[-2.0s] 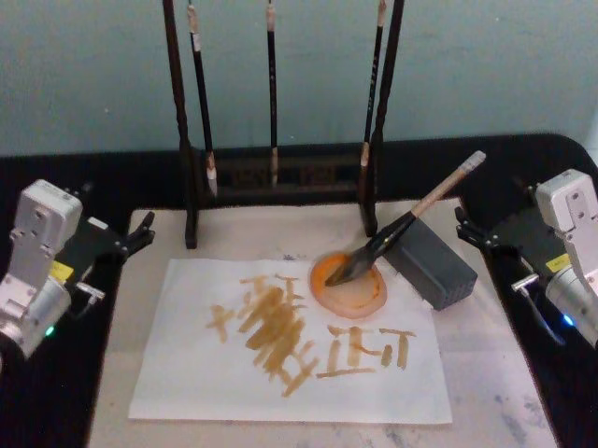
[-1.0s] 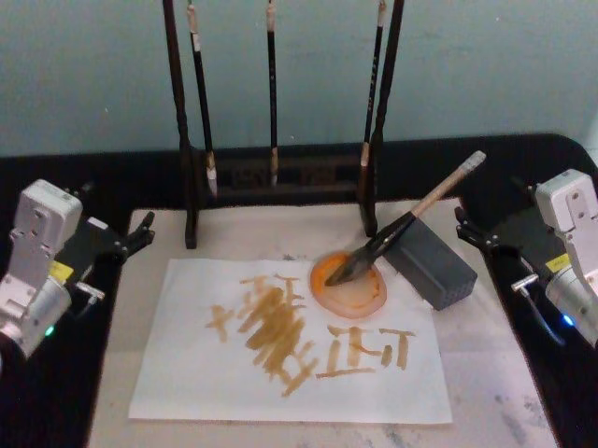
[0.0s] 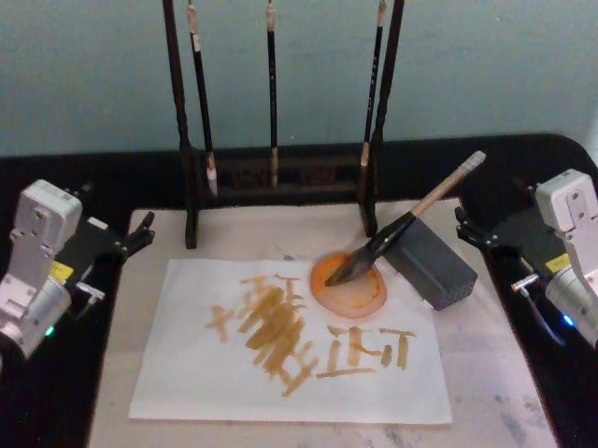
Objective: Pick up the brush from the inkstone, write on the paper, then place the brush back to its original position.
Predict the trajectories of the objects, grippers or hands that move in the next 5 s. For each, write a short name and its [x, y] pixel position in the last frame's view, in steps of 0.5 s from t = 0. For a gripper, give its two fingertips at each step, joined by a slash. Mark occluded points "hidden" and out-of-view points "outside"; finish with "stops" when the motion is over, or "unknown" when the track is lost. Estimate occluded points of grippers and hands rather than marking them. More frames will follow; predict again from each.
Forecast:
robot's right gripper: [458, 208]/[512, 177] [458, 208]/[512, 177] [452, 213]/[507, 185] [449, 201]/[499, 194] [443, 180]/[483, 192] [427, 172]/[462, 189] [420, 165]/[454, 184] [419, 164]/[452, 183] [423, 166]/[447, 180] [433, 172]/[441, 177] [434, 173]/[440, 176]

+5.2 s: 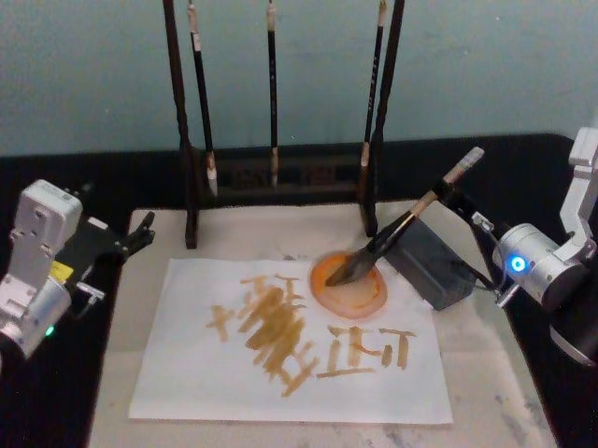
large calligraphy brush with taped handle: [403, 220] [404, 194] [404, 167] [414, 164] [425, 189] [435, 220] [445, 251] [441, 266] [434, 265] [428, 264] [426, 267]
robot's right gripper: [434, 173]/[440, 176] [432, 144]/[439, 148] [427, 107]/[434, 109] [425, 103]/[434, 100] [431, 138]/[439, 133] [437, 174]/[443, 167] [442, 201]/[448, 192] [432, 219]/[438, 210] [425, 214]/[431, 205] [418, 217]/[424, 208] [414, 220]/[421, 211]

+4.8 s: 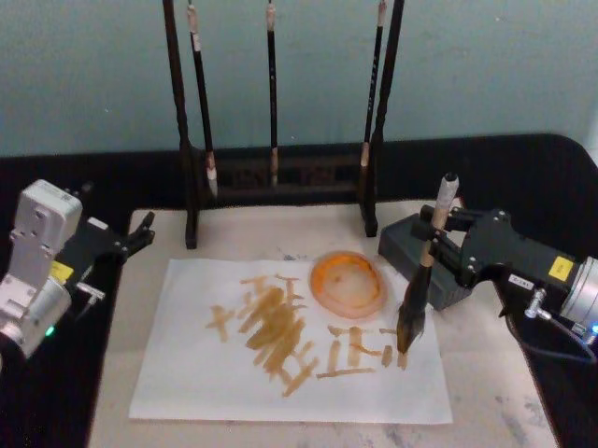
large calligraphy brush with taped handle: [425, 266] [427, 269] [434, 272] [442, 266] [449, 225] [454, 168] [452, 141] [437, 153] [424, 176] [416, 188] [409, 200]
robot's right gripper: [415, 218]/[421, 209] [415, 223]/[422, 214] [423, 228]/[429, 218] [429, 227]/[436, 217] [442, 183]/[449, 174] [467, 104]/[475, 99] [485, 75]/[490, 76] [469, 97]/[472, 100] [454, 125]/[457, 128] [443, 142]/[446, 146] [438, 150]/[442, 154]

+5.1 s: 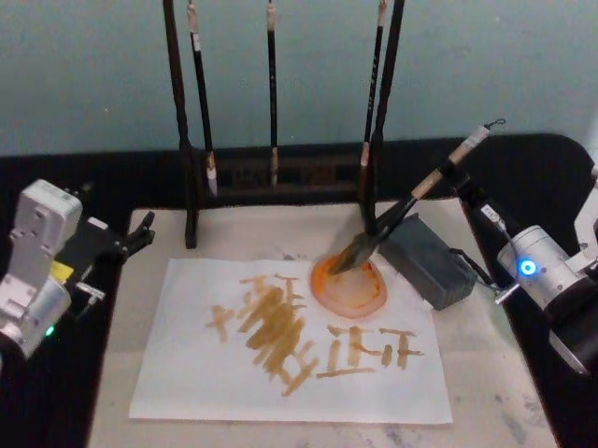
large calligraphy brush with taped handle: [407, 203] [406, 208] [403, 212] [401, 215] [400, 217] [403, 219] stops
robot's right gripper: [438, 152]/[442, 155] [435, 158]/[439, 162] [433, 162]/[437, 166] [430, 164]/[434, 168] [428, 162]/[435, 168] [422, 156]/[440, 172] [421, 155]/[442, 174] [425, 158]/[447, 178] [441, 171]/[464, 191] [449, 175]/[482, 189] [414, 166]/[465, 161]

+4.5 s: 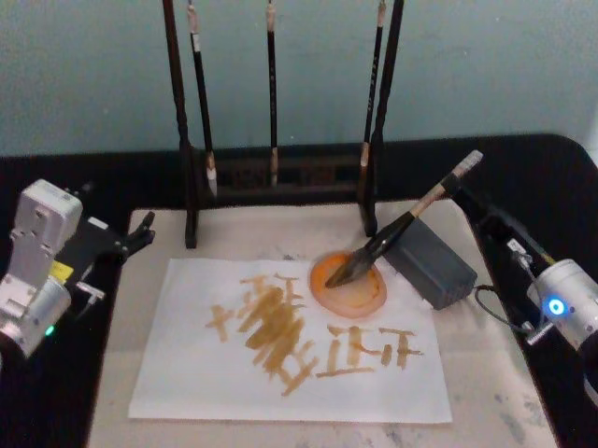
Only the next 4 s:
robot's right gripper: [449, 175]/[482, 189] [414, 166]/[465, 161] [402, 194]/[457, 178] [402, 206]/[456, 190] stops

